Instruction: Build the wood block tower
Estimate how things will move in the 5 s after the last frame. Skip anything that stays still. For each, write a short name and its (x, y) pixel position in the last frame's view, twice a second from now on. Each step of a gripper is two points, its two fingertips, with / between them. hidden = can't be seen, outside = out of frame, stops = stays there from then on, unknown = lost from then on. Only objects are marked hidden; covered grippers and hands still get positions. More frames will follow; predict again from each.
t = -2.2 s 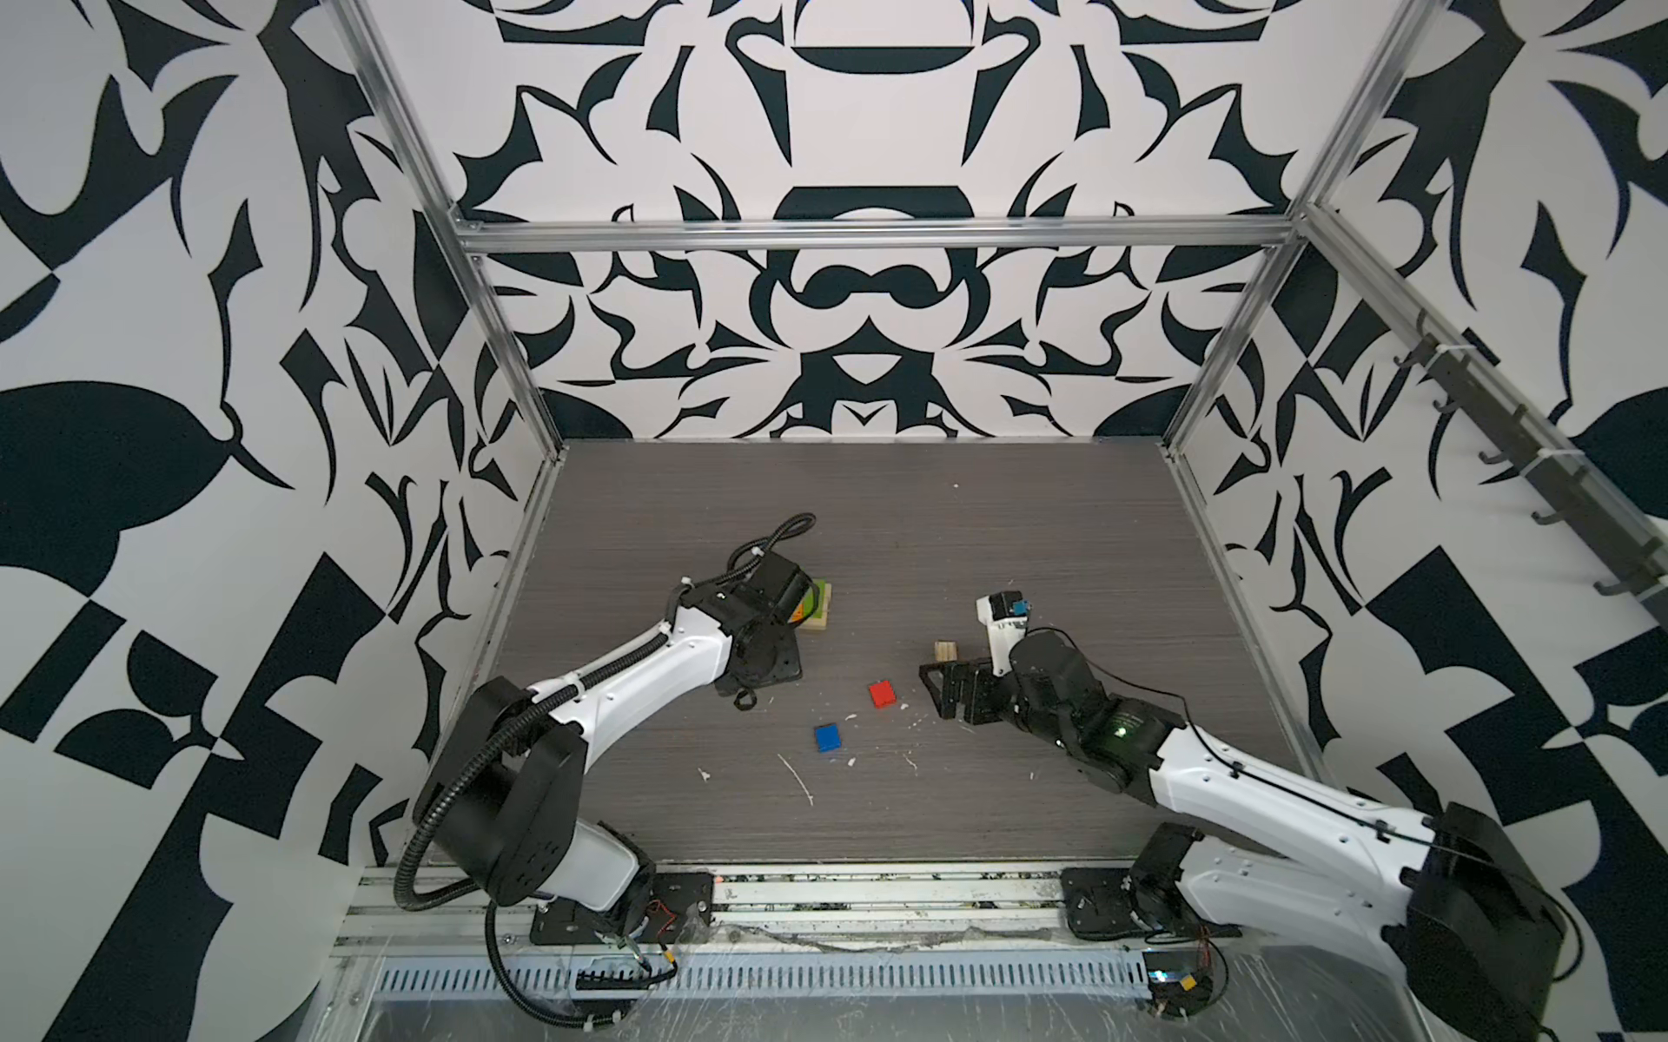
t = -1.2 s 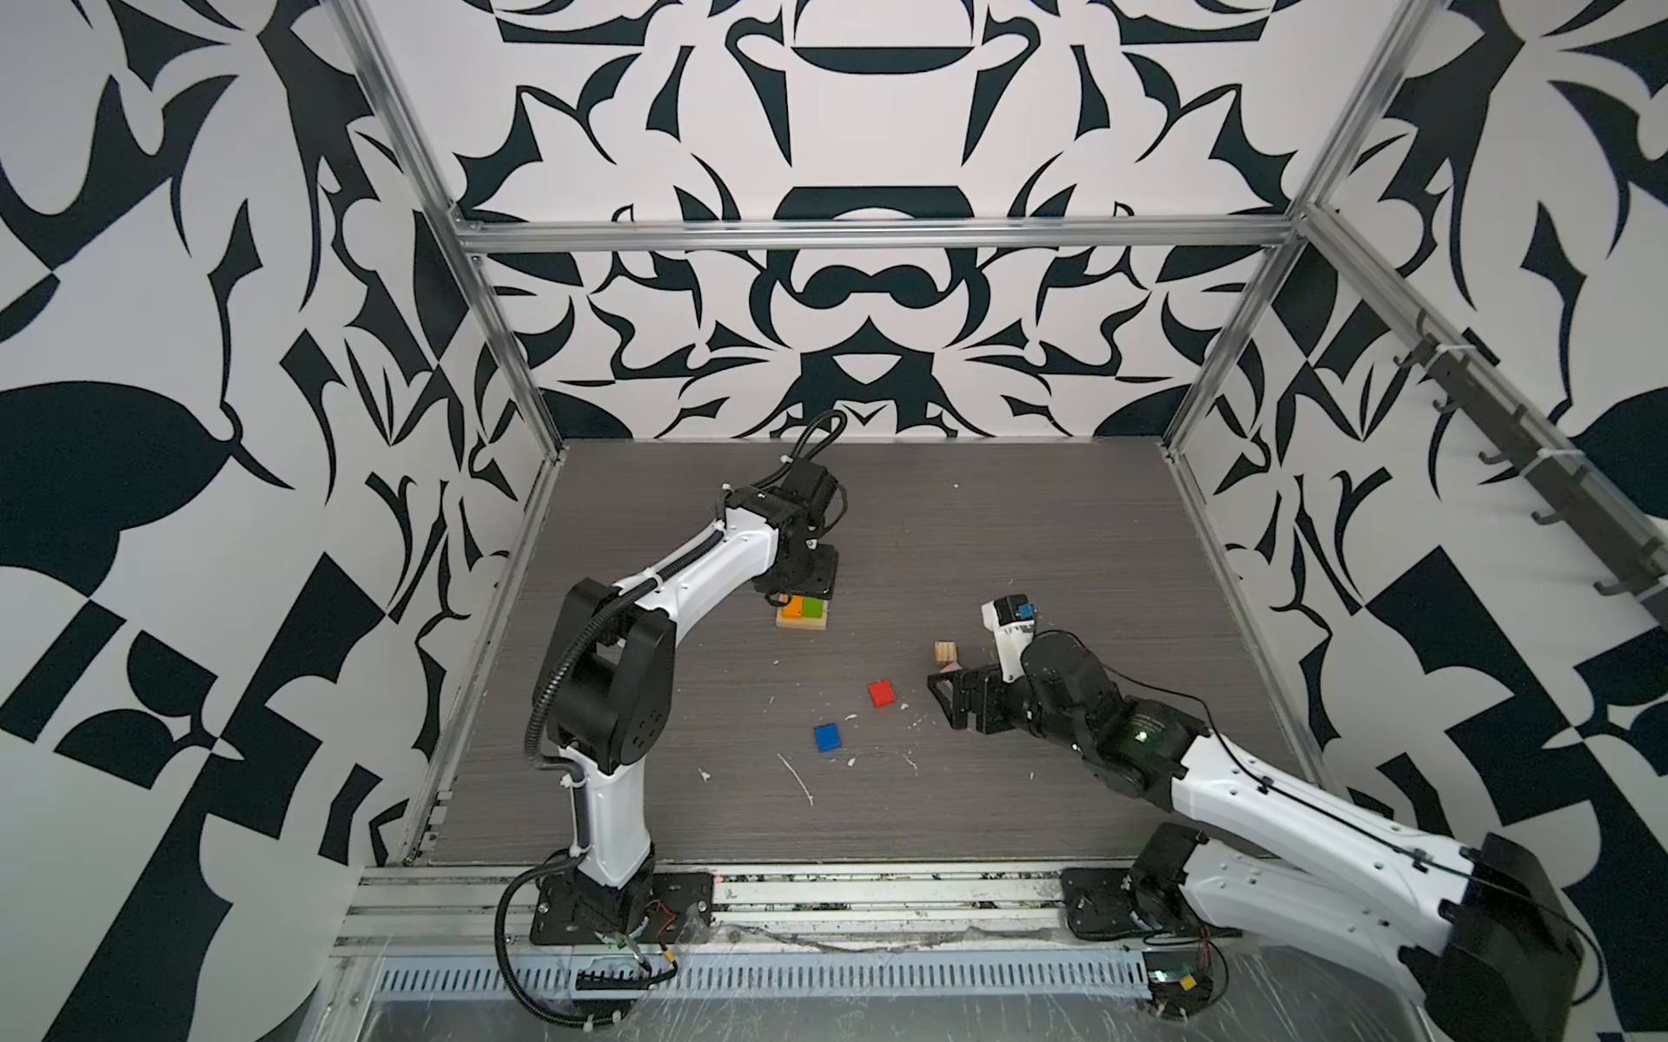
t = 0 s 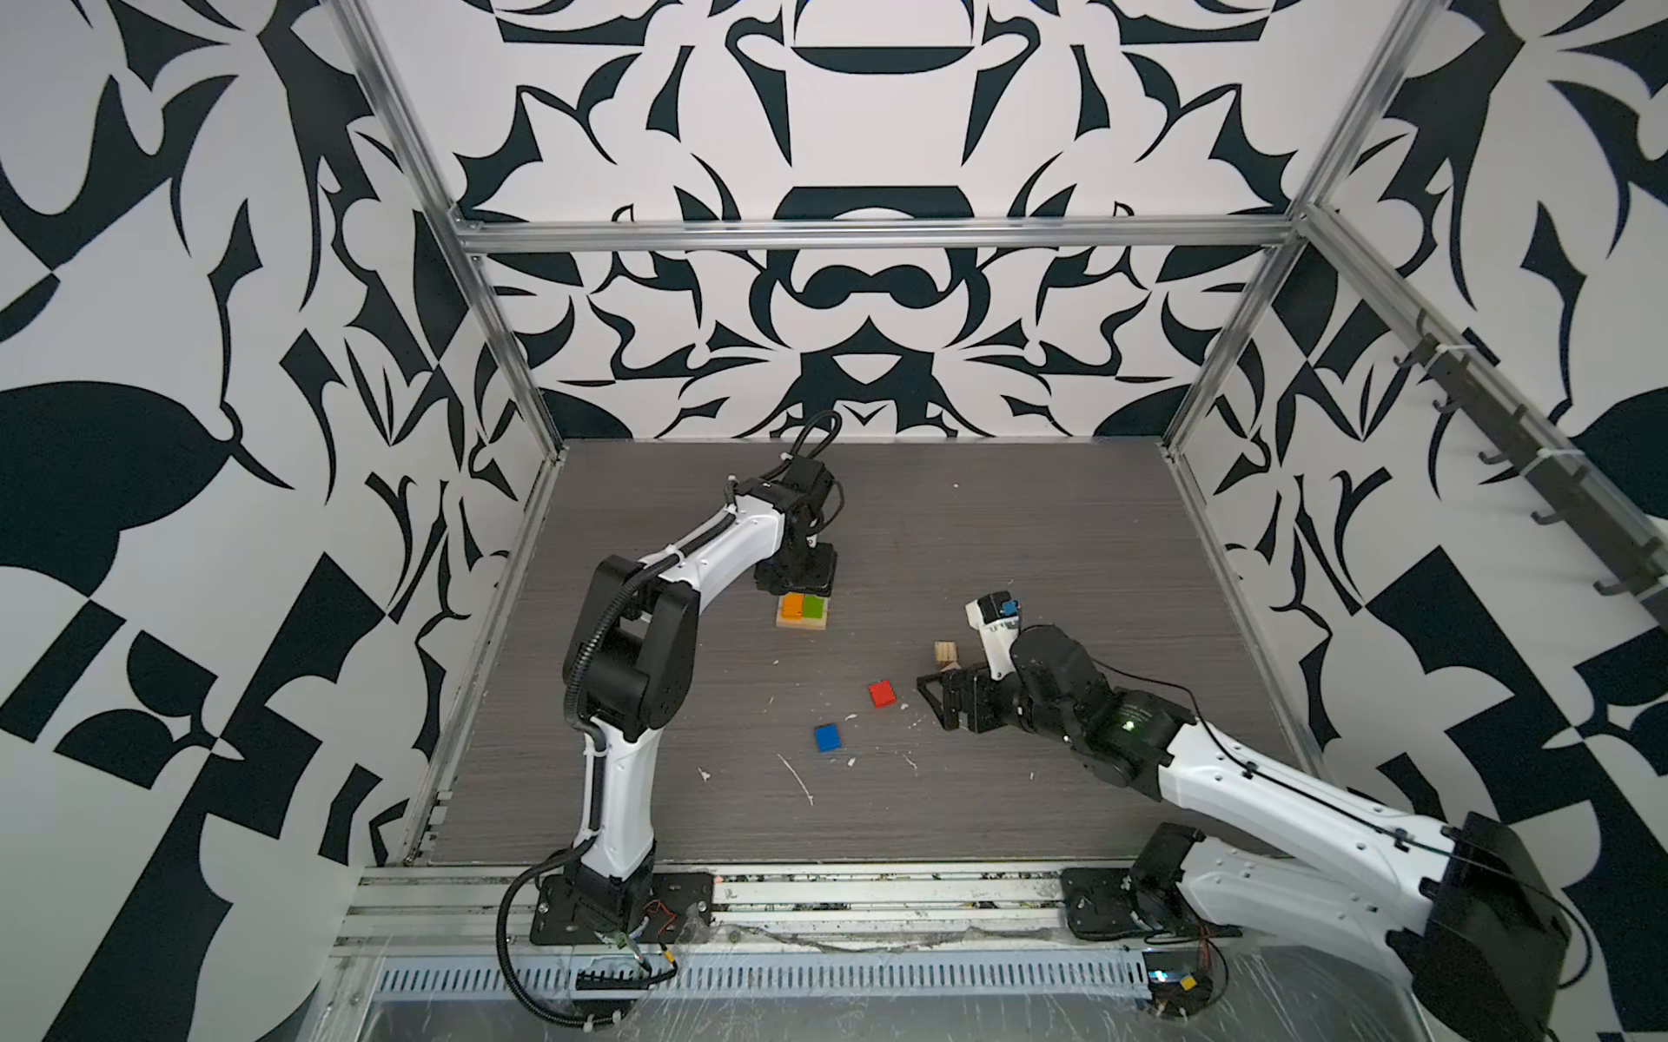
robot's left gripper: (786, 586)/(824, 590) (786, 589)/(824, 592) (786, 591)/(824, 594) (786, 591)/(824, 594) (780, 591)/(830, 596) (776, 586)/(837, 592) (778, 562)/(841, 564) (796, 589)/(857, 593) (850, 614)/(903, 636) (900, 647)/(943, 687) (940, 653)/(977, 697)
robot's right gripper: (918, 684)/(971, 671) (919, 684)/(972, 671) (919, 684)/(972, 671) (919, 684)/(971, 671) (919, 683)/(971, 671) (918, 683)/(970, 671) (921, 680)/(973, 668) (936, 664)/(992, 659) (963, 659)/(1020, 660) (996, 650)/(1050, 667) (1007, 653)/(1060, 672)

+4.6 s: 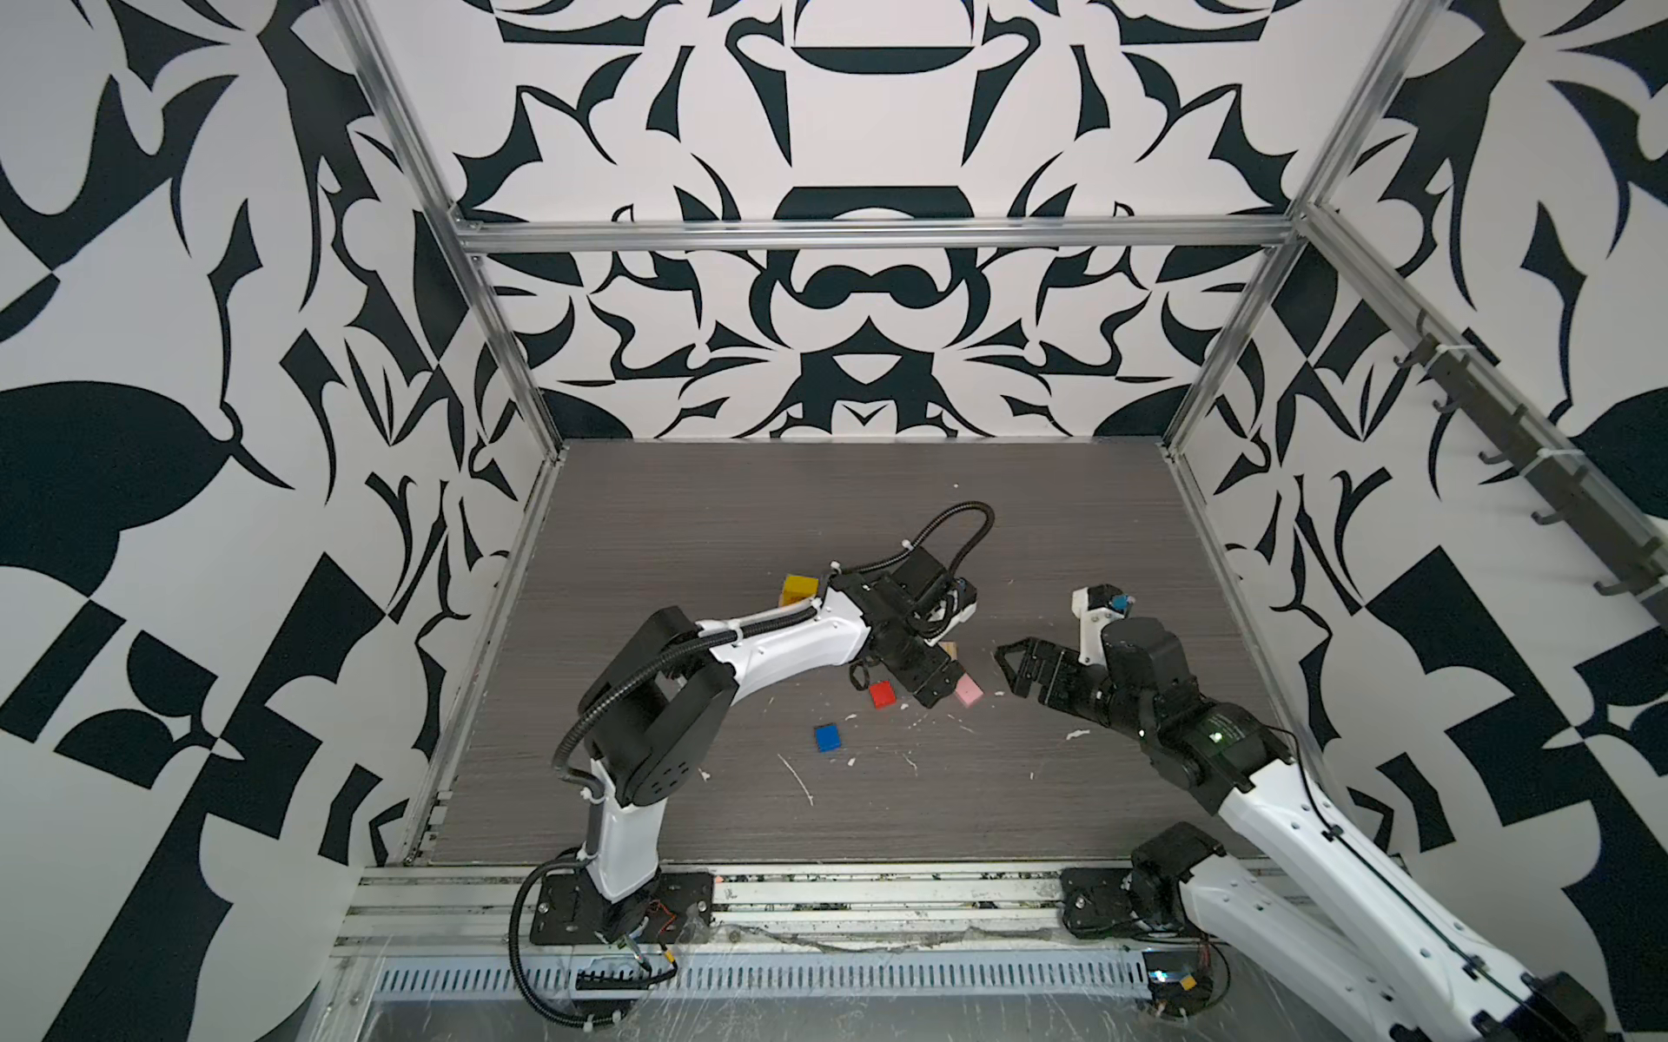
robot's left gripper: (910, 649)/(952, 691) (942, 654)/(979, 697) (950, 660)/(984, 699) (947, 665)/(980, 703) (946, 665)/(976, 700) (945, 663)/(975, 698) (946, 665)/(974, 696) (945, 663)/(974, 692) (936, 646)/(968, 674) (898, 600)/(935, 618) (830, 566)/(870, 574)

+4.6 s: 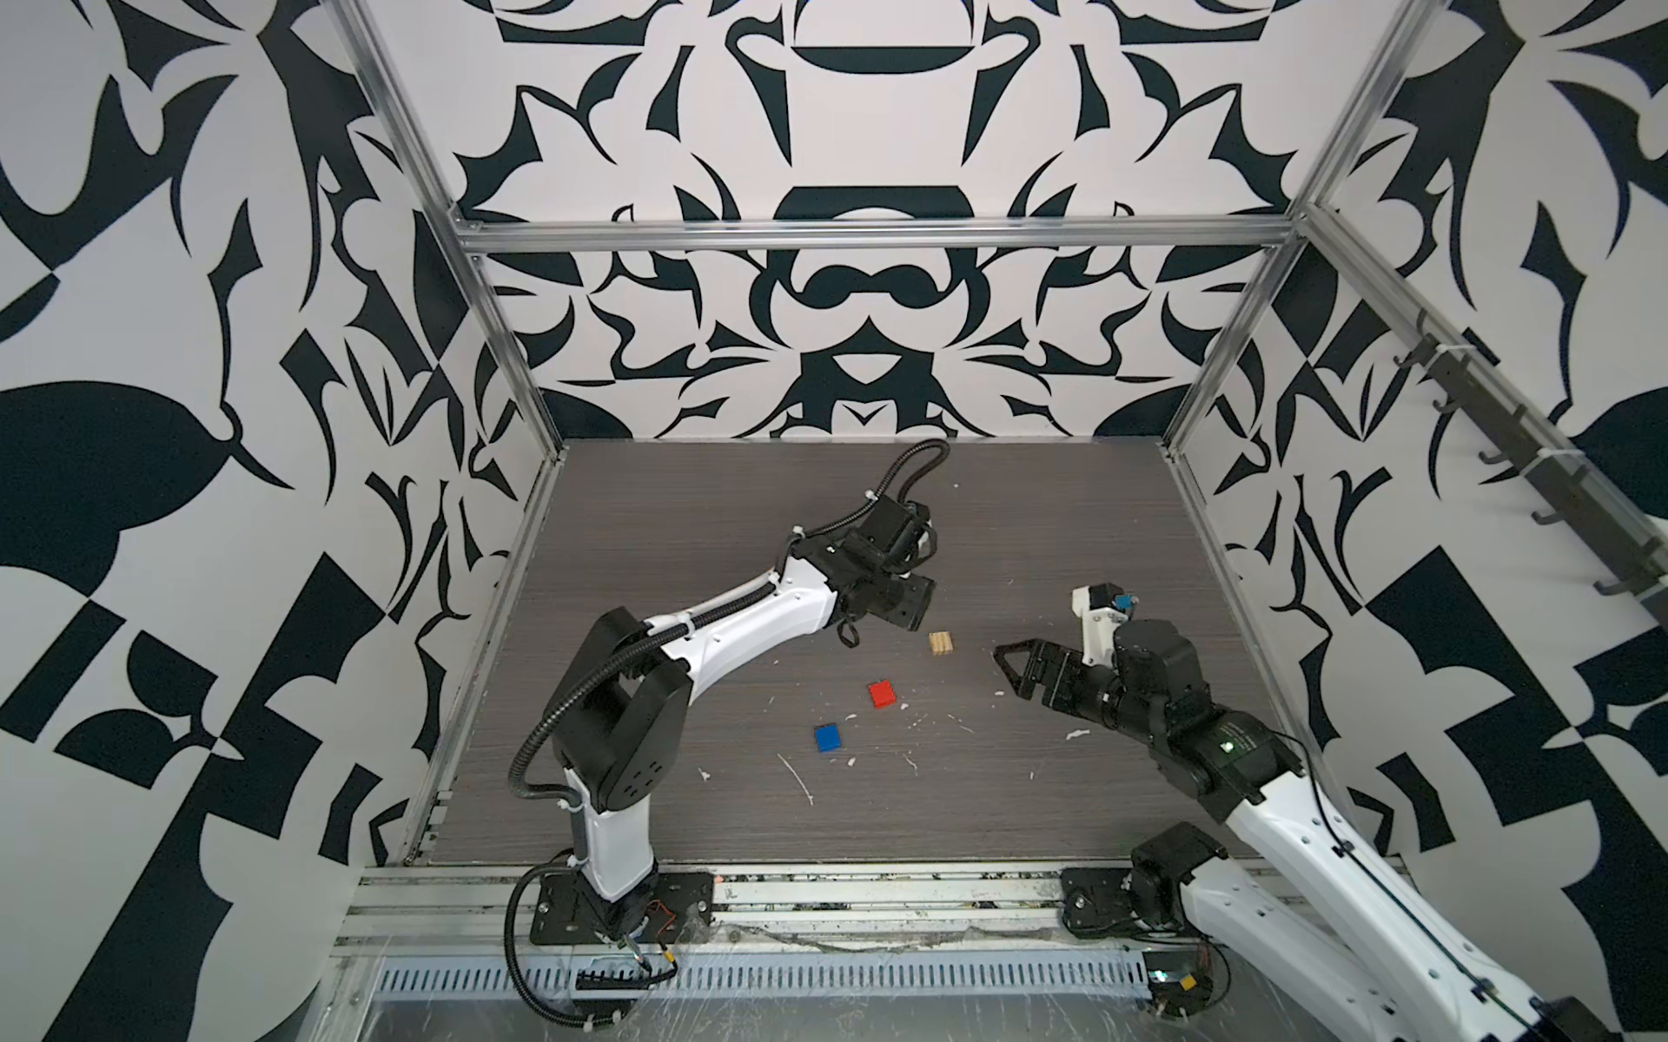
robot's left gripper: (886, 587)/(925, 603) (817, 566)/(857, 573) (786, 577)/(826, 581) stops
robot's right gripper: (996, 652)/(1044, 668) (978, 654)/(1019, 666) (958, 669)/(1001, 674) stops

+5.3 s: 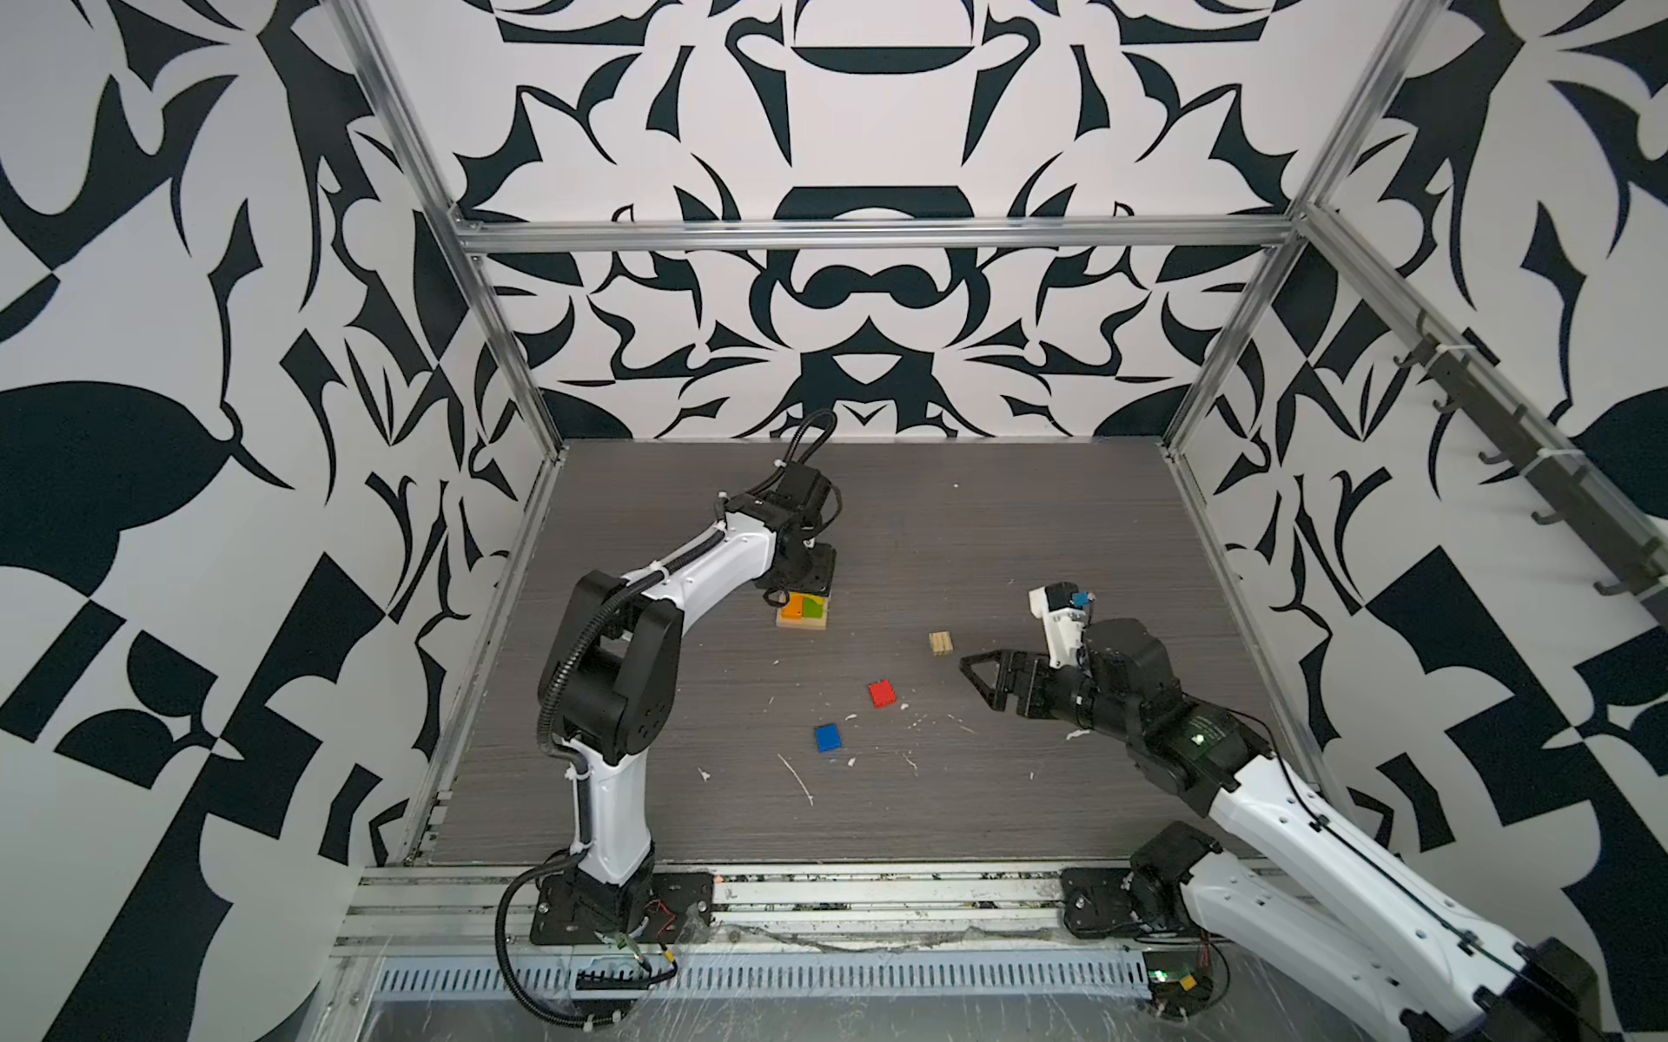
robot's left gripper: (785, 578)/(824, 582) (783, 578)/(829, 583) (776, 578)/(837, 585) (774, 559)/(838, 565) (774, 593)/(840, 598) (771, 628)/(835, 628) (782, 675)/(844, 679) (781, 719)/(839, 721) (807, 739)/(851, 739) stops

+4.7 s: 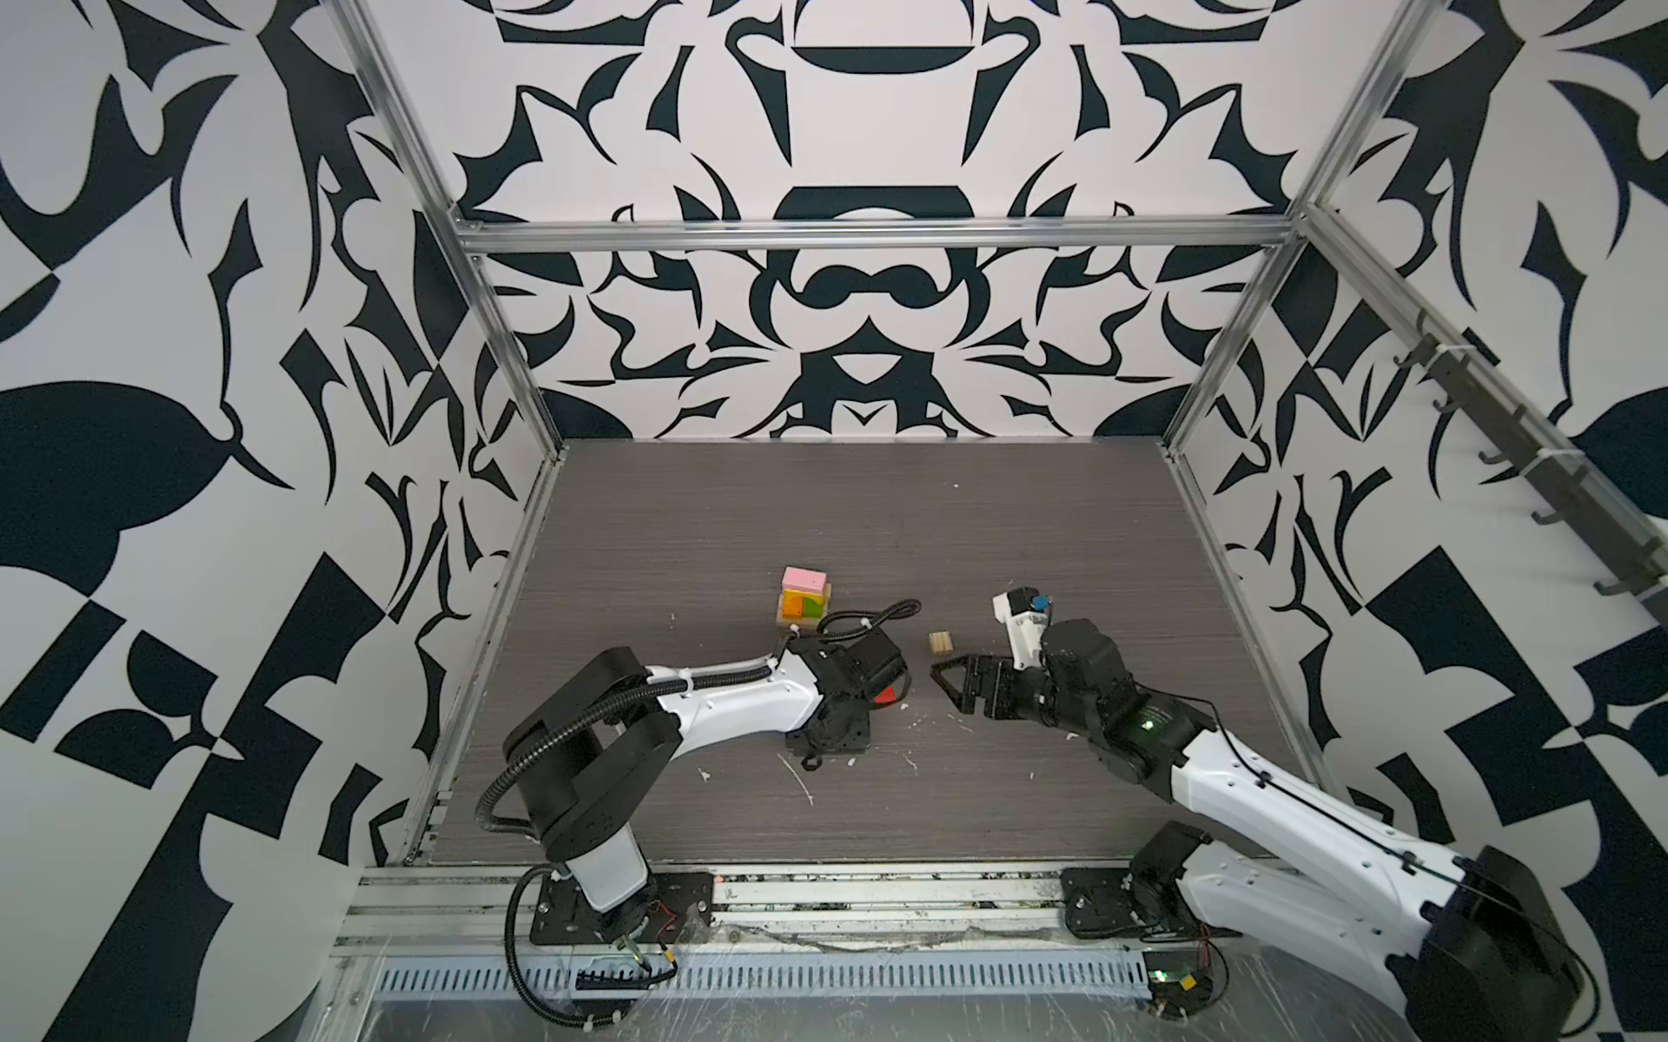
robot's left gripper: (816, 740)/(849, 739) (819, 740)/(843, 740) (820, 736)/(843, 737) (820, 706)/(843, 707) (795, 661)/(818, 660) (784, 605)/(806, 605) (792, 587)/(813, 589) (799, 570)/(820, 573) stops

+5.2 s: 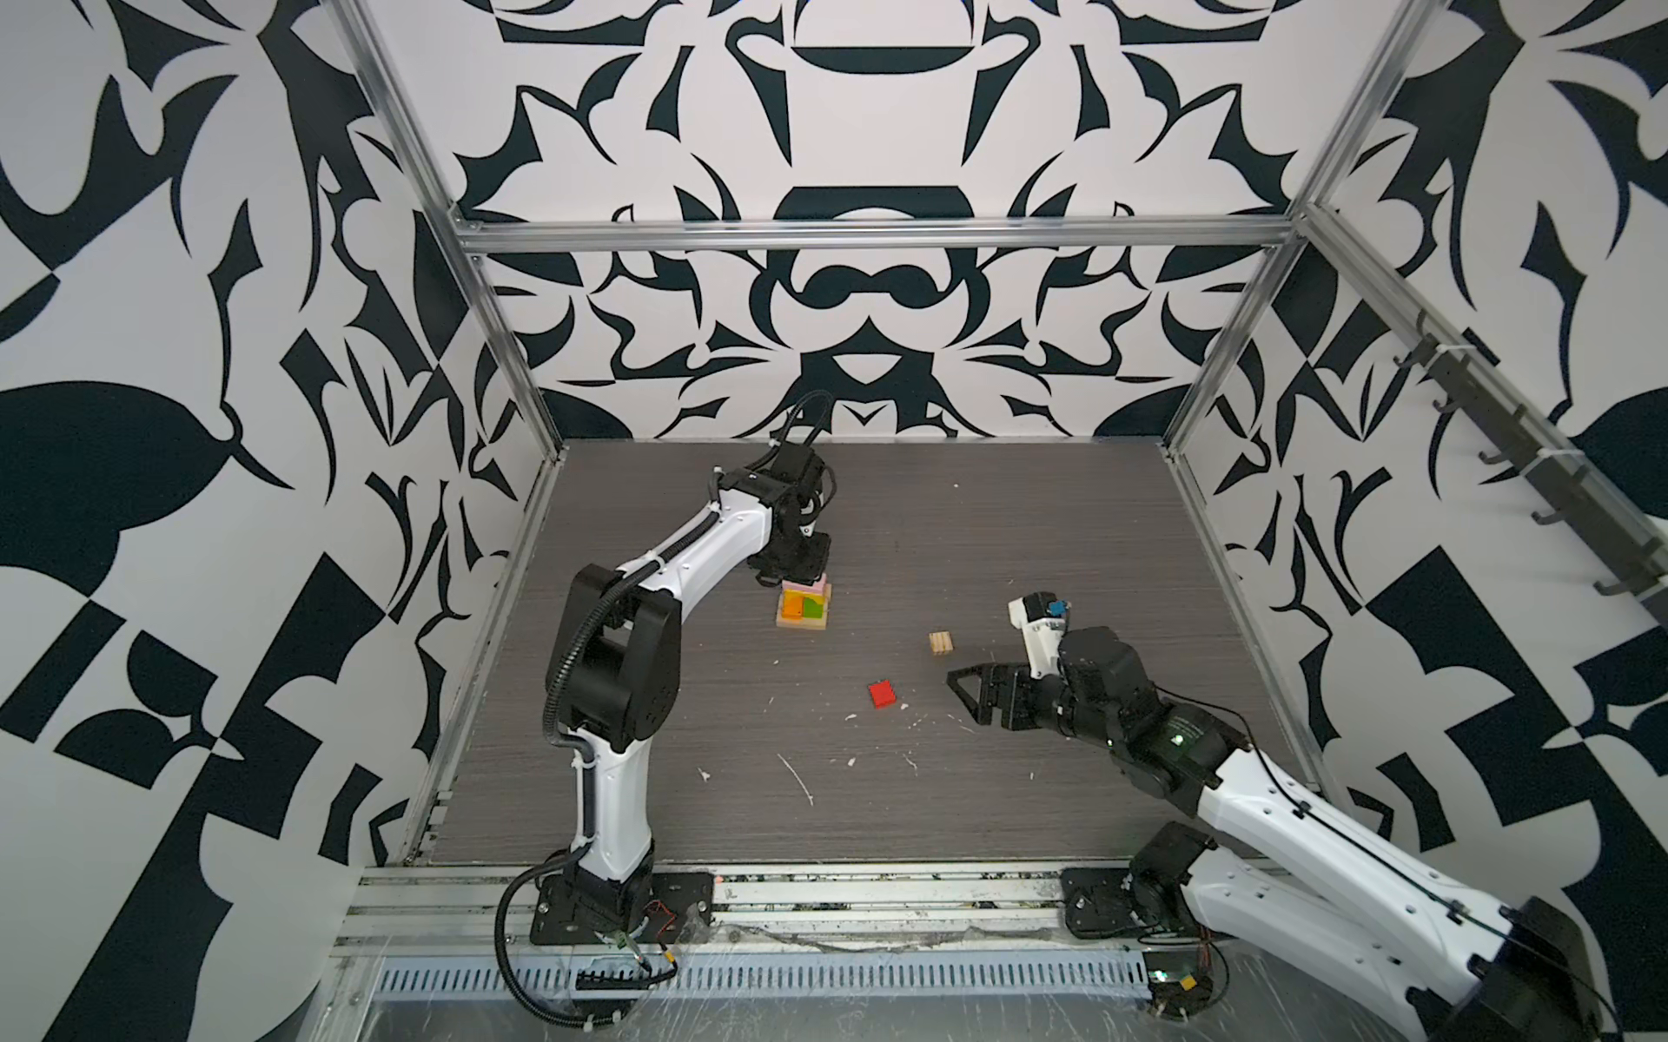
robot's left gripper: (794, 572)/(814, 576) (794, 573)/(814, 576) (789, 572)/(819, 577) (791, 561)/(833, 567) (791, 541)/(855, 545) (811, 583)/(875, 578) (817, 646)/(873, 636) (852, 692)/(897, 685) (861, 692)/(906, 687) (866, 691)/(903, 690) (863, 697)/(887, 698)

